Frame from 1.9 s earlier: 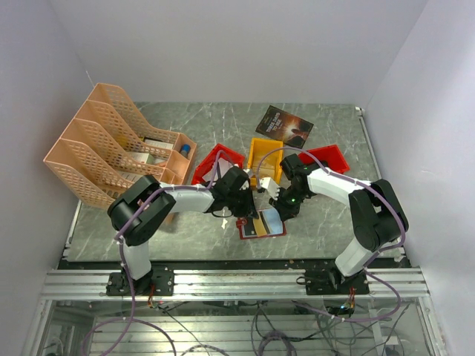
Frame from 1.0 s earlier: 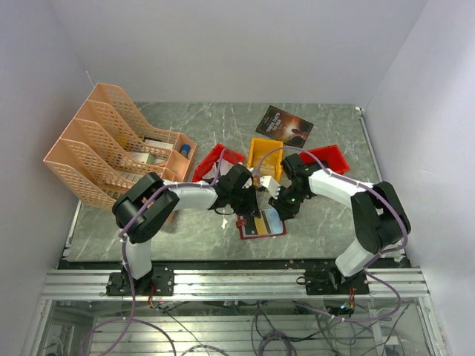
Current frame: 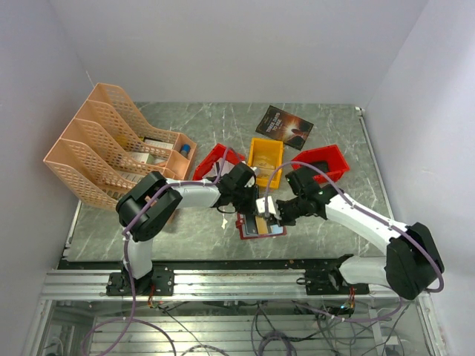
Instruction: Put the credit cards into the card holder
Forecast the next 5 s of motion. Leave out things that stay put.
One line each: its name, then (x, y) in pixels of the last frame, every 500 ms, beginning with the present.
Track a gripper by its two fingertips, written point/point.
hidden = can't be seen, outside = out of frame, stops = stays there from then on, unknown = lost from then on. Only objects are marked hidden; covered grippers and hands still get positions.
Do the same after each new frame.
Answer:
robot's left gripper: (258, 216)/(261, 217) (258, 216)/(261, 216) (258, 216)/(261, 216) (257, 216)/(262, 216) (257, 216)/(263, 216) (256, 215)/(263, 215) (247, 215)/(255, 215) (249, 215)/(249, 215) (252, 225)/(252, 225) (253, 223)/(254, 223) (253, 222)/(256, 221)
robot's right gripper: (268, 224)/(267, 223) (254, 223)/(253, 221) (254, 222)/(253, 221) (254, 222)/(254, 221) (256, 223)/(256, 222) (262, 220)/(261, 219) (268, 213)/(267, 209) (269, 208)/(269, 207) (273, 211)/(274, 210) stops

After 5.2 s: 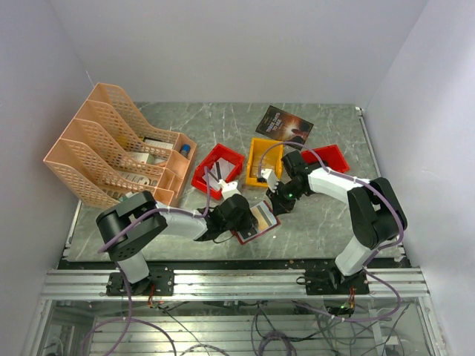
robot's left gripper: (253, 221)/(256, 220) (253, 220)/(257, 219) (252, 216)/(256, 216) (240, 211)/(248, 211) (237, 221)/(244, 220) (236, 224)/(243, 223) (235, 224)/(242, 223) (233, 225)/(240, 224) (232, 222)/(239, 221) (251, 212)/(253, 212) (252, 214)/(252, 214)
robot's right gripper: (274, 214)/(274, 213) (274, 215)/(274, 214) (274, 206)/(276, 203) (268, 215)/(270, 211) (267, 218)/(269, 214) (267, 220)/(270, 216) (265, 218)/(268, 214) stops

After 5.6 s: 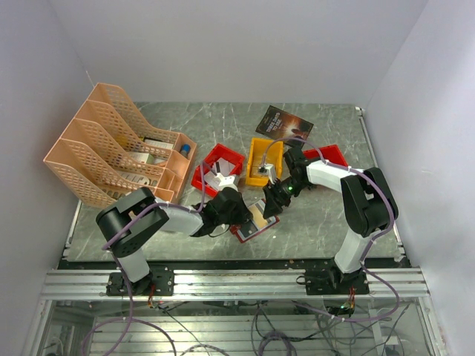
gold credit card: (258, 216) (257, 216) (255, 217) (250, 220) (247, 222) (245, 223) stops
robot's left gripper: (251, 215)/(251, 215) (251, 216)/(251, 216) (246, 216)/(249, 215) (238, 218)/(245, 217) (237, 220)/(243, 218) (236, 220)/(242, 219) (232, 214)/(239, 213) (220, 212)/(231, 210) (216, 207)/(229, 206) (218, 201)/(233, 200) (205, 185)/(223, 185)
robot's right gripper: (264, 217)/(267, 212) (263, 217)/(265, 212) (260, 218)/(261, 214) (253, 227)/(252, 223) (250, 230)/(249, 225) (250, 224)/(249, 218) (255, 222)/(252, 212) (256, 218)/(251, 206) (257, 219)/(251, 206) (259, 221)/(255, 208) (260, 216)/(257, 204)

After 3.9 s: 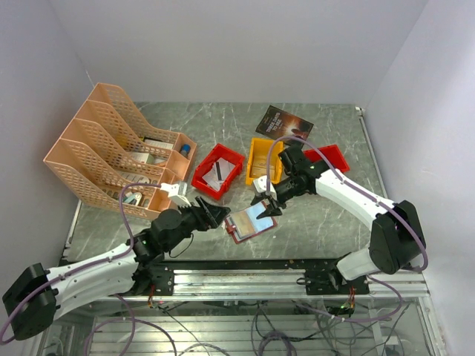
red bin with white cards: (218, 171) (218, 171) (218, 171) (218, 171) (218, 171) (219, 172) (220, 171) (226, 171) (233, 170) stops
yellow bin: (265, 162) (265, 162) (265, 162) (265, 162) (265, 162) (265, 162) (265, 162) (270, 163) (276, 165) stops
robot's left gripper: (215, 209)/(228, 207) (218, 204)/(232, 203) (208, 192)/(225, 192) (210, 179)/(225, 177) (214, 169)/(230, 164) (213, 170)/(229, 164) (216, 170)/(230, 164) (224, 170)/(232, 166) (231, 170)/(238, 167) (235, 167)/(242, 164) (236, 166)/(243, 163)
robot's right gripper: (256, 218)/(251, 206) (259, 221)/(254, 209) (260, 218)/(256, 205) (262, 209)/(260, 197) (264, 207)/(262, 194) (264, 206)/(263, 194) (264, 206)/(263, 194) (264, 206)/(263, 195) (267, 206)/(265, 195) (262, 172)/(265, 161) (255, 160)/(259, 154)

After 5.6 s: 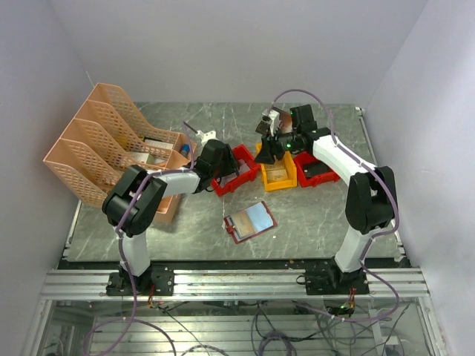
red bin with white cards: (234, 170) (234, 170) (233, 172) (232, 174) (231, 176) (228, 180) (226, 183) (223, 187) (221, 190) stops
robot's left gripper: (230, 168)/(240, 165) (230, 169)/(240, 166) (227, 172)/(238, 168) (233, 173)/(243, 170) (237, 169)/(243, 167) (225, 173)/(233, 171) (221, 190)/(230, 181) (220, 195)/(230, 184) (214, 194)/(226, 182) (215, 188)/(224, 179) (221, 184)/(226, 179)
robot's right gripper: (254, 161)/(258, 156) (247, 157)/(253, 152) (246, 160)/(251, 156) (244, 165)/(248, 163) (244, 166)/(247, 164) (233, 169)/(235, 168) (229, 173)/(230, 172) stops

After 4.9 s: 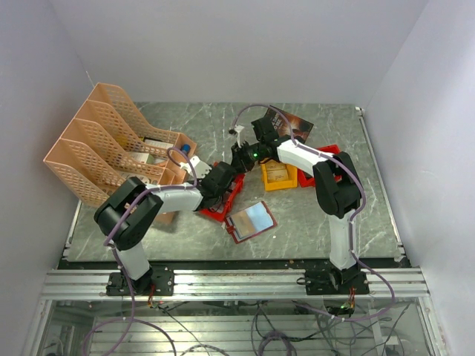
robot's left gripper: (221, 184)/(225, 179) (216, 185)/(223, 177) (214, 188)/(223, 179) (209, 192)/(220, 182) (212, 188)/(220, 180) (216, 184)/(219, 180) (221, 182)/(224, 179) (223, 183)/(227, 179) (222, 177)/(222, 177) (214, 180)/(214, 180) (215, 178)/(215, 178)
robot's right gripper: (228, 174)/(229, 173) (228, 175)/(229, 173) (228, 174)/(229, 173) (228, 175)/(229, 174) (228, 175)/(229, 174) (228, 175)/(229, 174) (228, 175)/(230, 174) (228, 175)/(230, 174) (229, 175)/(231, 173) (229, 170)/(234, 163) (235, 184)/(236, 169)

